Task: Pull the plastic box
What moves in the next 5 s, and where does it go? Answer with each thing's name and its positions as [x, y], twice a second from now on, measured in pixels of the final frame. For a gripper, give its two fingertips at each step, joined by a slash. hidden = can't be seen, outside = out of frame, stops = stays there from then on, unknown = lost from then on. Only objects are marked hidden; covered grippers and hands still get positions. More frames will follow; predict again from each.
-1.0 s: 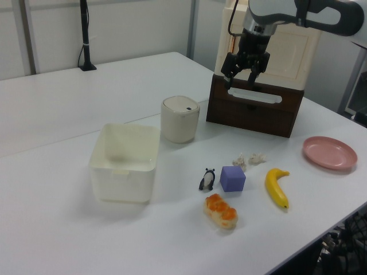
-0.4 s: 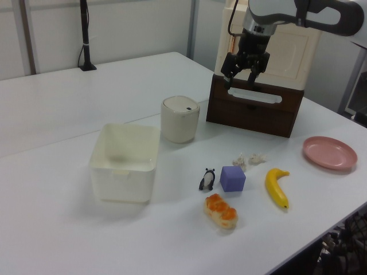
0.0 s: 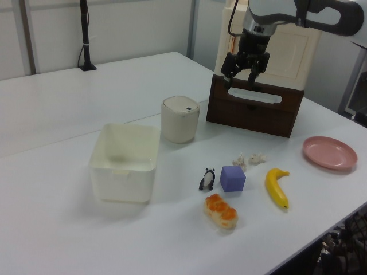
white plastic box: [125, 162] [125, 162] [125, 162] [125, 162] [125, 162] [125, 162] [125, 162] [125, 162] [126, 162] [132, 163] [149, 160]
gripper: [249, 86]/[227, 89] [249, 86]/[227, 89] [244, 89]/[224, 93] [237, 93]/[216, 98] [212, 106]/[197, 115] [167, 114]/[163, 130] [148, 123]/[144, 140] [147, 139]/[145, 157] [151, 147]/[150, 165] [158, 149]/[158, 168] [176, 146]/[174, 164]

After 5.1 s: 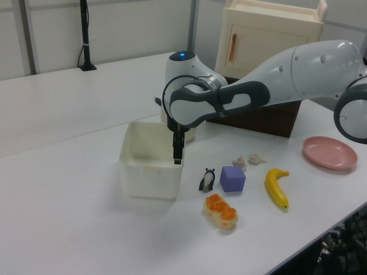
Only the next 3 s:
gripper: [179, 145]/[178, 163] [186, 145]/[185, 163] [183, 136]/[179, 153] [179, 112]/[162, 121] [252, 86]/[228, 90] [261, 88]/[236, 91] [258, 89]/[233, 92]

